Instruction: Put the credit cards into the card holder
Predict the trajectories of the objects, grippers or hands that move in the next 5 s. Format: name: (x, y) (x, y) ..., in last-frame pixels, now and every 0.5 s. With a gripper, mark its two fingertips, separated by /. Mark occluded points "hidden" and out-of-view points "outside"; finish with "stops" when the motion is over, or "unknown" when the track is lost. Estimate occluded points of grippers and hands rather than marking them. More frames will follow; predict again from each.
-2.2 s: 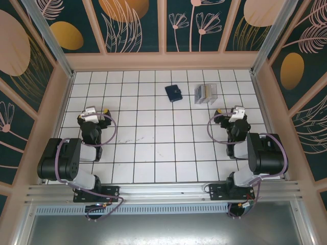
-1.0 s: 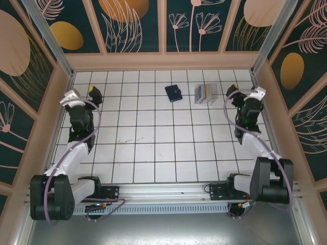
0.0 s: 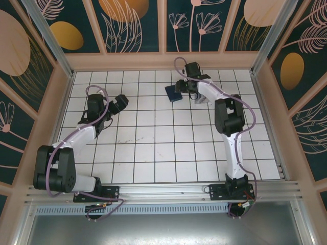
dark blue card holder: (174, 93) (169, 96) (165, 99) (155, 99) (146, 99) (141, 102) (138, 103) (139, 103) (139, 104) (139, 106) (144, 110)
robot's left gripper: (113, 107)/(125, 99) (116, 107)/(126, 100) (122, 109)/(130, 102) (134, 115)/(138, 108) (137, 108)/(138, 102) (137, 105)/(137, 103) (135, 104)/(135, 103) (136, 102)/(136, 102) (135, 105)/(136, 104) stops
robot's right gripper: (178, 88)/(185, 89) (177, 97)/(182, 98) (174, 99)/(174, 99) (161, 103)/(161, 103) (153, 99)/(153, 99) (148, 105)/(148, 105) (151, 105)/(154, 106) (138, 99)/(143, 98) (139, 105)/(145, 104) (142, 105)/(143, 105) (155, 106)/(155, 106)

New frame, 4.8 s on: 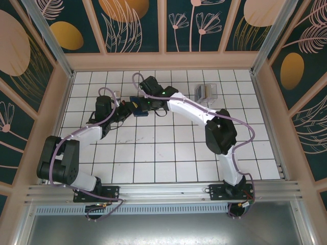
dark blue card holder: (139, 106) (152, 116) (154, 121) (156, 123) (157, 123) (155, 124) (155, 124) (157, 124) stops
robot's left gripper: (135, 106)/(136, 106) (148, 116)/(148, 116) (151, 123)/(156, 119) (145, 122)/(155, 117) (144, 120)/(154, 115) (144, 122)/(147, 121) (147, 121)/(148, 121) stops
robot's right gripper: (145, 105)/(145, 105) (161, 113)/(161, 113) (163, 118)/(163, 118) (161, 115)/(161, 115) (160, 113)/(160, 113) (165, 117)/(167, 117) (163, 113)/(169, 113) (155, 118)/(163, 119) (167, 122)/(176, 121) (172, 128)/(178, 130) (167, 125)/(172, 127)

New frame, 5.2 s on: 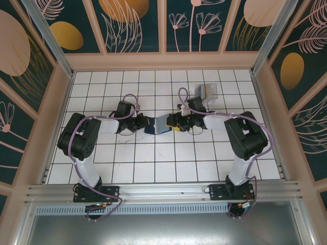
robot's right gripper: (166, 124)/(171, 127) (165, 124)/(169, 126) (165, 125)/(167, 126) (163, 124)/(164, 125) (160, 125)/(161, 126) (158, 124)/(162, 127) (154, 124)/(160, 128) (152, 126)/(158, 130) (150, 126)/(157, 129) (151, 126)/(157, 129) (153, 126)/(159, 129)

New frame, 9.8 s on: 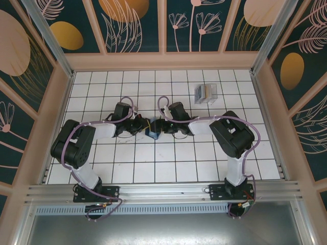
robot's right gripper: (150, 129)/(159, 129) (152, 129)/(158, 130) (151, 129)/(158, 130) (151, 129)/(157, 129) (152, 129)/(158, 129) (153, 128)/(158, 129) (155, 127)/(161, 128) (171, 122)/(180, 125) (157, 126)/(162, 127) (154, 128)/(159, 130) (153, 128)/(159, 131)

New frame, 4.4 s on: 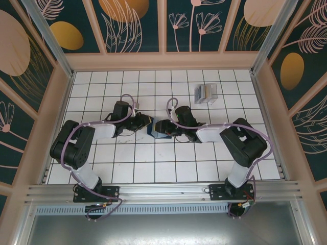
robot's right gripper: (154, 128)/(159, 129) (153, 129)/(159, 131) (154, 129)/(159, 131) (153, 129)/(159, 131) (153, 129)/(159, 130) (154, 127)/(161, 129) (155, 128)/(161, 129) (156, 127)/(161, 129) (156, 127)/(161, 129) (157, 127)/(163, 128) (164, 126)/(171, 128)

